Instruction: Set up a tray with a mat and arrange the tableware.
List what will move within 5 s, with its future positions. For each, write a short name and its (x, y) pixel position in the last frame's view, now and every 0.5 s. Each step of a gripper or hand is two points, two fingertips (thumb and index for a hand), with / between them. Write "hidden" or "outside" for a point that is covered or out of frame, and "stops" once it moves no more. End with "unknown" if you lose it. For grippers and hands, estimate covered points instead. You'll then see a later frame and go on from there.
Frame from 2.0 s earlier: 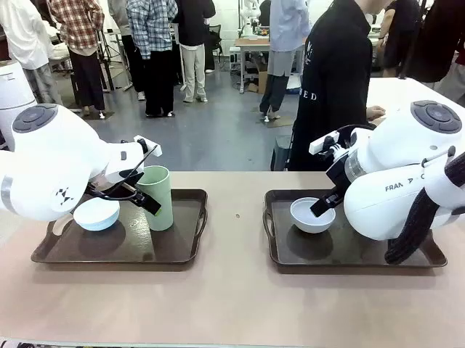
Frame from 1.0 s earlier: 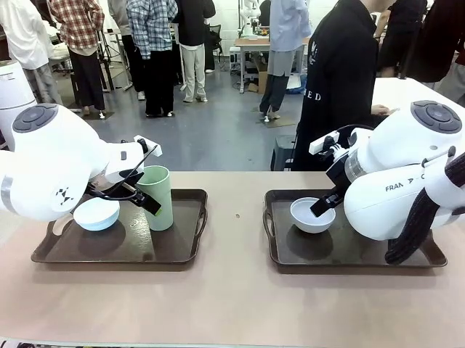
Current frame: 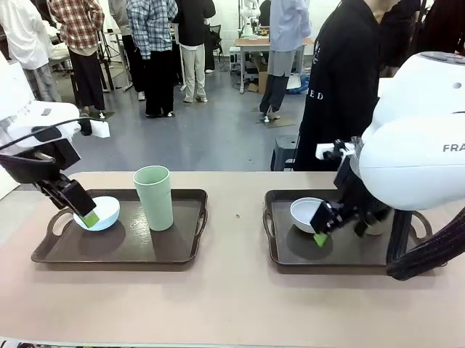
light blue cloth mat: hidden hidden (391, 90) (382, 92) (372, 101) (341, 111) (312, 123) (311, 137) (326, 147) (327, 149) (330, 150)
hand on the left: outside outside (399, 104)/(404, 104) (389, 96)/(388, 104) (374, 95)/(374, 103) (338, 104)/(336, 113) (302, 115)/(299, 124) (297, 128)/(292, 138) (310, 137)/(304, 146) (311, 138)/(304, 148) (313, 140)/(306, 149)
hand on the right: outside (411, 75)/(418, 75) (387, 72)/(395, 72) (377, 76)/(385, 78) outside outside (331, 114)/(339, 120) (333, 129)/(341, 137) (351, 139)/(359, 147) (353, 141)/(361, 150) (356, 141)/(365, 150)
robot's left gripper: (94, 221)/(68, 205) (110, 202)/(83, 194) (101, 160)/(84, 175) (71, 117)/(78, 156) (66, 117)/(74, 159) stops
robot's right gripper: (358, 235)/(321, 242) (350, 228)/(316, 230) (388, 177)/(376, 163) (397, 149)/(422, 119) (420, 150)/outside (420, 144)/(464, 106) stops

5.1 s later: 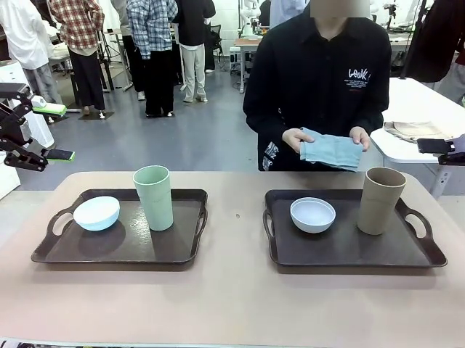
light blue cloth mat: (331, 150) (325, 148) (319, 144) (315, 138) (323, 135) (319, 134) (320, 138) (319, 138) (322, 139) (330, 135) (338, 132)
hand on the left: (314, 140)/(307, 149) (307, 139)/(300, 148) (302, 134)/(298, 143) (307, 114)/(311, 123) (325, 108)/(326, 115) (332, 110)/(331, 116) (330, 111)/(333, 118) (320, 114)/(324, 120) (307, 114)/(309, 121) (292, 108)/(294, 115) (276, 102)/(278, 110)
hand on the right: (357, 141)/(365, 150) (351, 139)/(359, 146) (344, 137)/(352, 146) (333, 141)/(337, 161) (327, 105)/(334, 116) (330, 104)/(336, 112) (329, 107)/(335, 115) (330, 109)/(336, 117) (337, 112)/(344, 121) (349, 114)/(359, 124) (361, 117)/(374, 128)
robot's left gripper: (64, 114)/(73, 156) (71, 105)/(78, 144) (160, 61)/(139, 79) (161, 59)/(141, 77) (264, 37)/(219, 50) (238, 43)/(199, 57) (302, 100)/(258, 109) (316, 102)/(271, 111) (321, 140)/(277, 144) (325, 153)/(284, 149) (323, 155)/(282, 152)
robot's right gripper: (421, 145)/outside (423, 147)/(462, 114) outside outside outside outside (431, 145)/(454, 171) (426, 145)/(446, 174) (417, 164)/(440, 188) (399, 170)/(420, 192) (396, 172)/(418, 193)

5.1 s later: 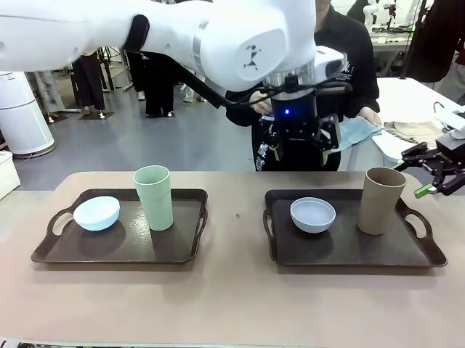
white bowl: (313, 215) (313, 215) (313, 215) (313, 215) (313, 215) (313, 215) (314, 216) (316, 218) (317, 195) (318, 173) (306, 135)
brown cup: (380, 201) (380, 201) (380, 203) (382, 207) (382, 209) (382, 209) (381, 209) (380, 210) (389, 195) (398, 181) (426, 149)
light blue cloth mat: (339, 131) (317, 142) (302, 145) (301, 137) (307, 128) (315, 123) (319, 124) (320, 130) (326, 120) (332, 109) (336, 109)
hand on the left: (273, 101)/(275, 109) outside outside outside (302, 70)/(305, 70) (302, 70)/(304, 72) (297, 75)/(297, 79) (280, 86)/(283, 91) outside outside outside
hand on the right: (363, 117)/(377, 128) (348, 137)/(361, 149) (337, 106)/(341, 116) (333, 77)/(331, 84) (326, 74)/(326, 81) (327, 75)/(328, 81) (338, 81)/(341, 84) (354, 93)/(365, 90) (377, 71)/(382, 72) (399, 50)/(399, 54) (414, 50)/(410, 58)
robot's left gripper: (323, 162)/(282, 158) (325, 180)/(287, 172) (329, 190)/(292, 182) (327, 188)/(290, 182) (317, 206)/(283, 201) (306, 213)/(283, 210) (303, 216)/(284, 214) (296, 215)/(294, 215) (296, 215)/(295, 215) (295, 187)/(294, 188) (277, 134)/(275, 134)
robot's right gripper: (391, 175)/(414, 195) (381, 185)/(405, 201) (375, 190)/(401, 206) (372, 194)/(399, 213) (368, 198)/(395, 216) (368, 198)/(394, 217) (365, 202)/(388, 220) (370, 212)/(374, 215) (368, 207)/(381, 217) (374, 182)/(398, 202) (409, 140)/(437, 169)

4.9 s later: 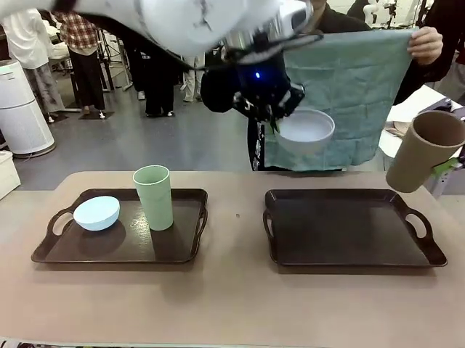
white bowl: (305, 132) (309, 145) (311, 148) (312, 146) (312, 146) (312, 146) (312, 146) (312, 146) (311, 154) (312, 172) (314, 191)
brown cup: (425, 150) (425, 152) (424, 155) (424, 154) (424, 154) (424, 154) (424, 154) (424, 154) (422, 158) (416, 170) (408, 187)
light blue cloth mat: (336, 100) (335, 157) (341, 200) (351, 225) (353, 243) (353, 242) (354, 240) stops
hand on the left: outside (266, 128)/(267, 135) (279, 189)/(282, 198) (277, 217)/(278, 228) (260, 200)/(256, 210) (268, 183)/(262, 188) (272, 156)/(271, 162) (276, 140)/(276, 146) (276, 140)/(276, 146) outside outside
hand on the right: (412, 35)/(409, 43) (422, 137)/(423, 147) (435, 202)/(443, 209) (443, 221)/(456, 226) (418, 199)/(431, 214) (383, 176)/(388, 183) (371, 151)/(372, 158) (360, 134)/(358, 140) (350, 130)/(348, 136) (343, 123)/(344, 128) (346, 113)/(352, 116)
robot's left gripper: (277, 132)/(275, 132) (284, 152)/(282, 152) (286, 146)/(284, 147) (286, 146)/(284, 147) (286, 146)/(284, 147) (286, 146)/(284, 147) (286, 146)/(284, 147) (286, 146)/(284, 147) (286, 147)/(284, 147) (287, 184)/(286, 184) (291, 189)/(290, 189)
robot's right gripper: (406, 142)/(434, 170) (403, 147)/(430, 175) (403, 145)/(430, 173) (403, 145)/(430, 173) (403, 145)/(430, 173) (403, 145)/(430, 173) (403, 145)/(430, 173) (403, 145)/(430, 173) (403, 145)/(430, 173) (393, 173)/(417, 199) (390, 179)/(413, 204)

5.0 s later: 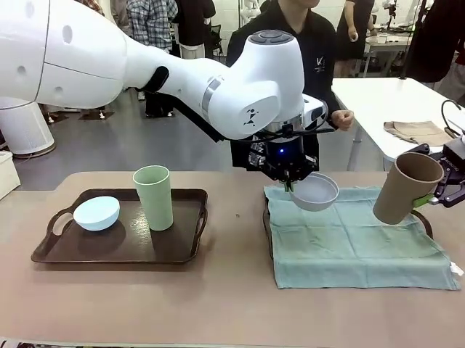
white bowl: (314, 191) (316, 199) (317, 213) (317, 221) stops
brown cup: (408, 187) (398, 194) (390, 203) (389, 206) (388, 206) (392, 206) (397, 205) stops
beige cloth mat: (420, 133) (420, 133) (420, 133) (420, 133) (420, 133) (421, 133) (414, 114) (407, 88) (400, 83) (380, 95) (342, 97)
hand on the left: outside (349, 117)/(353, 121) (387, 122)/(392, 129) (424, 127)/(431, 133) (437, 129)/(443, 134) (433, 128)/(437, 133) (426, 116)/(427, 123) (418, 99)/(421, 104) (394, 74)/(401, 72) (381, 79)/(385, 81) (341, 81)/(345, 84)
hand on the right: (346, 113)/(352, 116) (368, 104)/(375, 107) (379, 109)/(386, 109) (388, 115)/(394, 117) (399, 115)/(406, 117) (406, 118)/(413, 120) (406, 98)/(418, 97) (396, 71)/(414, 65) (386, 73)/(394, 69) (389, 75)/(397, 73) (357, 88)/(361, 90)
robot's left gripper: (291, 189)/(290, 189) (293, 197)/(292, 197) (295, 212)/(294, 211) (296, 217)/(295, 216) (312, 218)/(282, 214) (310, 220)/(285, 217) (312, 214)/(279, 211) (305, 205)/(272, 202) (276, 164)/(240, 162) (200, 110)/(161, 106) (209, 120)/(171, 116)
robot's right gripper: (390, 179)/(413, 204) (381, 185)/(404, 209) (374, 196)/(395, 218) (374, 198)/(394, 220) (373, 197)/(396, 221) (381, 196)/(404, 220) (398, 196)/(419, 218) (422, 192)/(440, 212) (417, 156)/(431, 171) (383, 125)/(378, 141) (378, 124)/(374, 139)

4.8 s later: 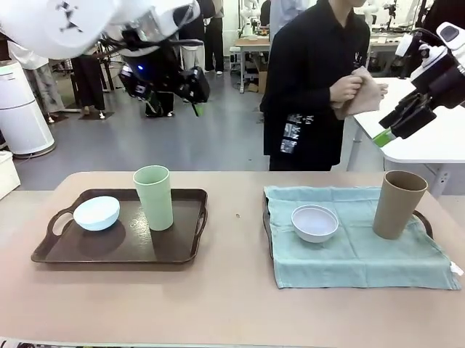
beige cloth mat: (359, 94) (317, 100) (270, 108) (235, 109) (200, 111) (179, 120) (171, 125) (164, 130) (157, 135) stops
hand on the left: (359, 78)/(363, 81) (314, 84)/(318, 88) (262, 92)/(266, 97) (228, 92)/(229, 97) (194, 92)/(192, 96) (177, 99)/(174, 104) (161, 103)/(162, 110) (150, 109)/(153, 117) (139, 114)/(143, 123) (137, 112)/(142, 120) (138, 111)/(143, 118)
hand on the right: (379, 86)/(387, 86) (325, 91)/(320, 95) (275, 97)/(272, 101) (235, 99)/(231, 102) (195, 100)/(190, 103) (174, 111)/(169, 113) (168, 114)/(163, 117) (164, 115)/(159, 119) (160, 117)/(154, 122) (158, 115)/(153, 120) (157, 112)/(152, 116)
robot's left gripper: (199, 112)/(159, 108) (211, 117)/(173, 113) (211, 115)/(173, 111) (186, 131)/(151, 130) (168, 141)/(135, 141) (138, 108)/(130, 133) (115, 84)/(117, 121) (38, 89)/(52, 134) (38, 88)/(53, 133) (25, 123)/(39, 164) (29, 120)/(43, 161)
robot's right gripper: (383, 126)/(377, 143) (379, 124)/(375, 138) (379, 124)/(375, 138) (403, 156)/(389, 157) (413, 156)/(396, 151) (462, 134)/outside (458, 125)/outside (459, 155)/outside stops

